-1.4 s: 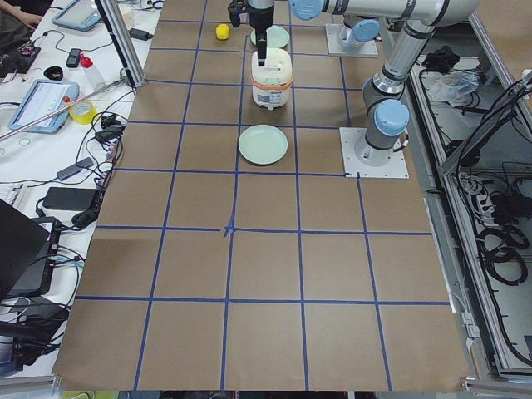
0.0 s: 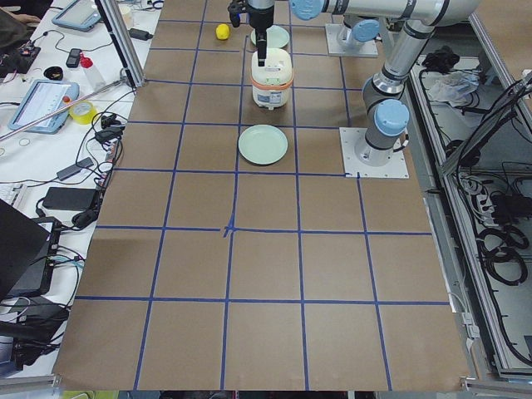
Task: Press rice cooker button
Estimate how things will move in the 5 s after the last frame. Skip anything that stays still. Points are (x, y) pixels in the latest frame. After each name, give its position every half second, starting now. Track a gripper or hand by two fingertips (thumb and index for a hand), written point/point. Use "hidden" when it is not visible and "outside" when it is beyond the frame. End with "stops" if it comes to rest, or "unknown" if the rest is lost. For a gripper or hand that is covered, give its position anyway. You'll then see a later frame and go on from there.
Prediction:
white rice cooker: (272, 79) (272, 79) (272, 79) (272, 79) (272, 79) (272, 79) (272, 78) (272, 76) (272, 73) (272, 70) (273, 68)
right gripper: (261, 35)/(261, 33) (262, 35)/(262, 34) (263, 36)/(263, 34) (265, 38)/(265, 36) (267, 41)/(267, 39) (269, 48)/(269, 46) (268, 48)/(268, 47) (267, 42)/(267, 40) (265, 39)/(265, 37) (263, 37)/(263, 35) (261, 35)/(261, 33)
passerby's hand: outside outside outside outside outside (438, 168)/(440, 177) (452, 157)/(455, 165) (477, 138)/(482, 144) outside outside outside

